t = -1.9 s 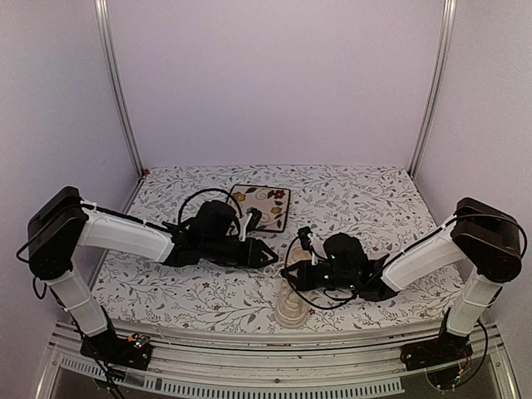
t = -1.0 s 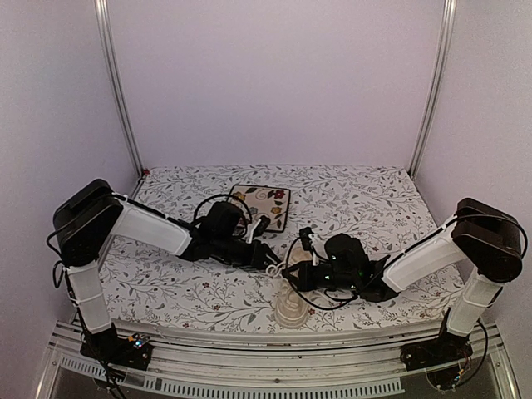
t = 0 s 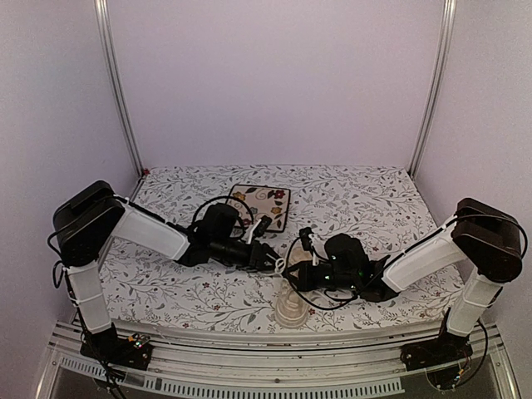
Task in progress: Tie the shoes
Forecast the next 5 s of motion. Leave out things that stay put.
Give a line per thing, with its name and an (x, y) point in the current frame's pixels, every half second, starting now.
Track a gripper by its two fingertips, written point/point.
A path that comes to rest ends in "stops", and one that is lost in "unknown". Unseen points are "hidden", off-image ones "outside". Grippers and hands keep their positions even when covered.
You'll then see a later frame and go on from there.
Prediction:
robot's left gripper: (277, 266)/(284, 264) (279, 267)/(285, 265) (282, 268)/(285, 268) (284, 271)/(284, 271) (285, 270)/(285, 270) (284, 269)/(284, 269) (284, 269)/(284, 269) (283, 270)/(283, 270) (280, 270)/(281, 270) (273, 268)/(273, 268) (260, 269)/(260, 269)
robot's right gripper: (283, 273)/(284, 273) (283, 273)/(284, 273) (283, 273)/(284, 273) (284, 275)/(284, 274) (285, 274)/(290, 273) (289, 270)/(302, 265) (262, 272)/(278, 262) (273, 267)/(275, 266) (294, 258)/(295, 258) (320, 263)/(320, 263) (326, 266)/(327, 266)

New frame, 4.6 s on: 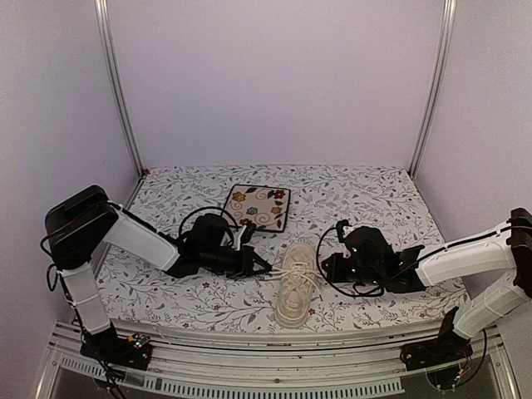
robot's left gripper: (270, 268)/(270, 268) (257, 271)/(257, 271) (247, 272)/(247, 272) (257, 254)/(268, 252) (264, 265)/(276, 262) (265, 268)/(277, 265) (265, 270)/(277, 267) (265, 270)/(277, 267) (266, 273)/(277, 270) (276, 269)/(283, 266) (279, 272)/(285, 270)
robot's right gripper: (324, 264)/(324, 264) (328, 267)/(328, 267) (333, 269)/(333, 269) (307, 250)/(309, 250) (305, 254)/(324, 253) (318, 278)/(329, 275) (309, 281)/(315, 278) (317, 284)/(317, 284) (329, 292)/(329, 292) (320, 265)/(333, 265) (303, 256)/(318, 256)

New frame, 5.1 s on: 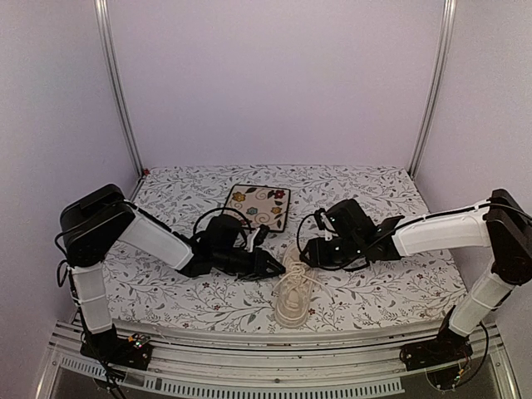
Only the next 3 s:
robot's left gripper: (280, 273)/(284, 271) (281, 272)/(281, 272) (268, 276)/(268, 276) (261, 275)/(262, 275) (258, 275)/(259, 275) (257, 274)/(257, 274) (247, 259)/(263, 255)
robot's right gripper: (301, 257)/(315, 257) (313, 258)/(313, 258) (321, 260)/(322, 260) (331, 264)/(331, 264) (335, 266)/(335, 266) (335, 265)/(335, 265) (316, 250)/(333, 251)

